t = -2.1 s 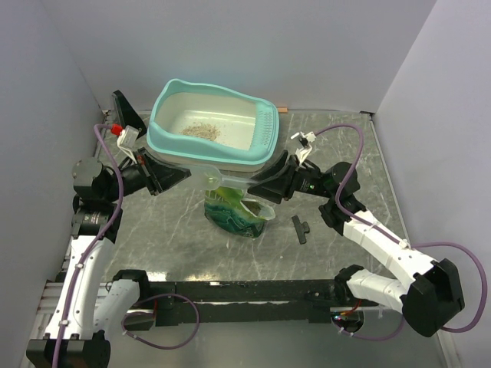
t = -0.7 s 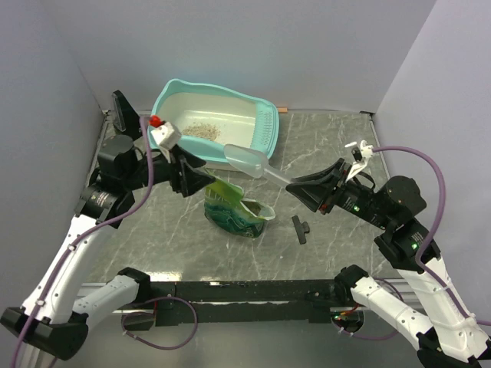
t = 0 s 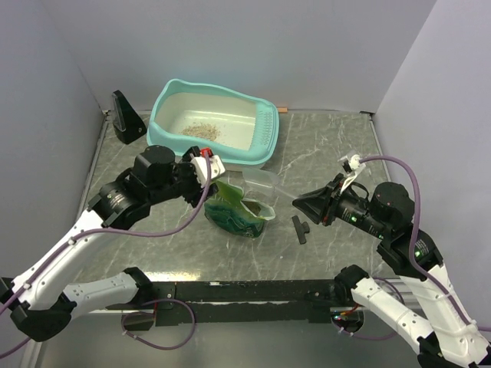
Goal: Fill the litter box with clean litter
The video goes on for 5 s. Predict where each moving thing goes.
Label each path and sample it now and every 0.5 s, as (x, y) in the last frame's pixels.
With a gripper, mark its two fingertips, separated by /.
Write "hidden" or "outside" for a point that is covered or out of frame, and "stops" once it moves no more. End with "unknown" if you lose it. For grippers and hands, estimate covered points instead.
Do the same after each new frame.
clear plastic scoop: (265, 182) (267, 187) (271, 189) (275, 190) (271, 198) (258, 203) (249, 201) (241, 202) (239, 205) (235, 211) (234, 215)
green litter bag: (236, 210) (236, 211) (235, 212) (231, 212) (222, 213) (219, 214) (220, 213) (220, 214) (221, 214) (224, 216) (228, 219)
robot's left gripper: (207, 167)/(217, 188) (219, 167)/(226, 190) (222, 183)/(222, 183) (211, 187)/(211, 187) (197, 194)/(197, 194) (199, 194)/(199, 194) (205, 194)/(205, 194) (206, 196)/(206, 196) (211, 193)/(211, 193) (225, 198)/(225, 198) (230, 204)/(230, 204)
robot's right gripper: (294, 200)/(298, 197) (294, 205)/(298, 202) (297, 208)/(302, 205) (309, 200)/(314, 196) (298, 210)/(302, 205) (283, 204)/(287, 199) (267, 201)/(271, 197) (251, 197)/(256, 195) (245, 207)/(251, 206) (245, 213)/(249, 213) (250, 217)/(252, 219)

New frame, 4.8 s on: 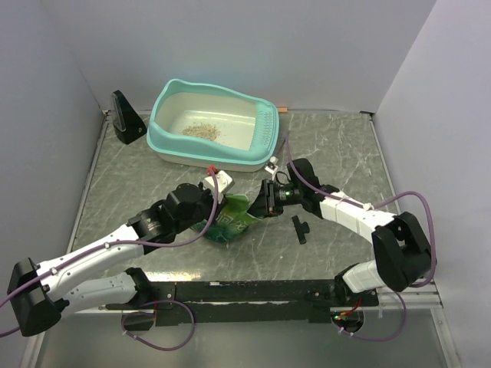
clear plastic scoop: (232, 214) (238, 217) (241, 218) (224, 219) (201, 218) (205, 213) (216, 213) (226, 212) (235, 213) (240, 216) (242, 217)
green litter bag: (226, 219) (231, 220) (232, 220) (220, 221) (200, 219) stops
robot's left gripper: (228, 201)/(228, 201) (231, 206)/(231, 206) (230, 205)/(230, 205) (214, 204)/(214, 204) (194, 201)/(194, 201) (194, 195)/(194, 195) stops
robot's right gripper: (246, 215)/(249, 216) (258, 219)/(260, 220) (267, 223)/(269, 224) (244, 225)/(245, 227) (212, 216)/(213, 218) (224, 214)/(225, 215) (241, 218)/(242, 220) (254, 217)/(254, 219) (264, 220)/(264, 221) (269, 226)/(269, 227) (271, 228)/(272, 229)

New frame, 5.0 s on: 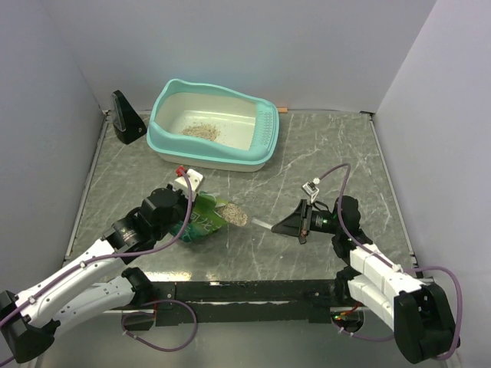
clear plastic scoop: (242, 217) (244, 216) (245, 216) (247, 214) (249, 205) (250, 176) (248, 145) (245, 124) (247, 118) (237, 135) (241, 134)
robot's left gripper: (194, 195)/(194, 195) (192, 193)/(192, 193) (189, 191)/(189, 191) (186, 189)/(186, 189) stops
robot's right gripper: (272, 228)/(272, 229) (276, 229)/(276, 230) (278, 229)/(278, 231) (280, 229)/(280, 231) (281, 221)/(281, 223) (281, 196)/(281, 199) (271, 147)/(271, 151) (260, 133)/(262, 137) (262, 119)/(266, 121) (244, 143)/(249, 143) (253, 144)/(259, 142)

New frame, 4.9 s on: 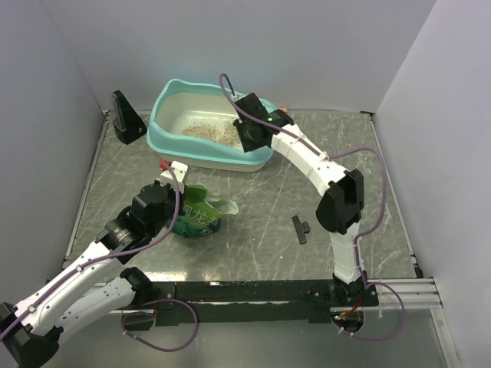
clear plastic scoop: (234, 136) (263, 126) (252, 191) (247, 215) (236, 210) (228, 205) (228, 203) (224, 204) (218, 206) (210, 209) (204, 213)
robot's left gripper: (184, 189)/(184, 189) (185, 189)/(185, 189) (187, 189)/(187, 189) (187, 189)/(187, 189) (187, 190)/(187, 190) (189, 191)/(189, 191) (189, 191)/(189, 191) (191, 193)/(191, 193) stops
robot's right gripper: (248, 148)/(253, 146) (270, 141)/(277, 139) (278, 203)/(282, 202) (276, 223)/(280, 222) (265, 216)/(269, 215) (254, 207)/(258, 206) (259, 206)/(264, 204) (253, 198)/(258, 197) (237, 206)/(241, 204) (228, 206)/(233, 205) (215, 217)/(219, 218)

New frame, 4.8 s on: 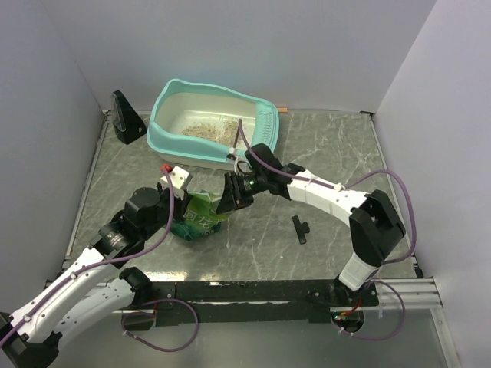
clear plastic scoop: (203, 213) (206, 214) (212, 213) (222, 212) (229, 213) (235, 215) (239, 216) (242, 216) (241, 206) (241, 170) (241, 132)
robot's right gripper: (217, 213)/(221, 213) (219, 218)/(221, 220) (234, 221)/(236, 222) (248, 220)/(249, 221) (258, 224)/(259, 225) (266, 229)/(267, 229) (271, 233)/(272, 234) (275, 234)/(275, 235) (275, 227)/(275, 229) (268, 191)/(268, 194) (257, 138)/(258, 141)

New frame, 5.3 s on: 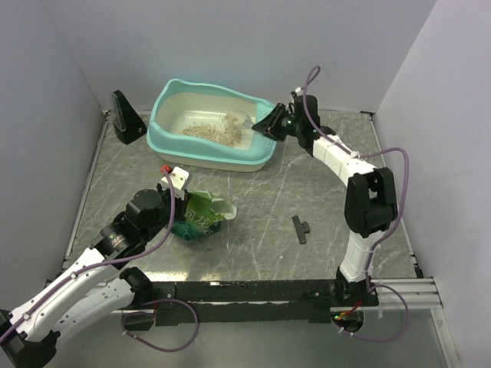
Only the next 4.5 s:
clear plastic scoop: (239, 122) (241, 135) (261, 130) (260, 170) (245, 217) (232, 211) (222, 207) (214, 205) (205, 211) (205, 217)
robot's right gripper: (253, 128)/(256, 131) (252, 145)/(258, 144) (269, 142)/(276, 140) (276, 191)/(282, 188) (270, 228)/(274, 226) (260, 216)/(264, 213) (237, 208)/(241, 207) (225, 198)/(230, 197) (209, 212)/(215, 211) (217, 220)/(221, 221)

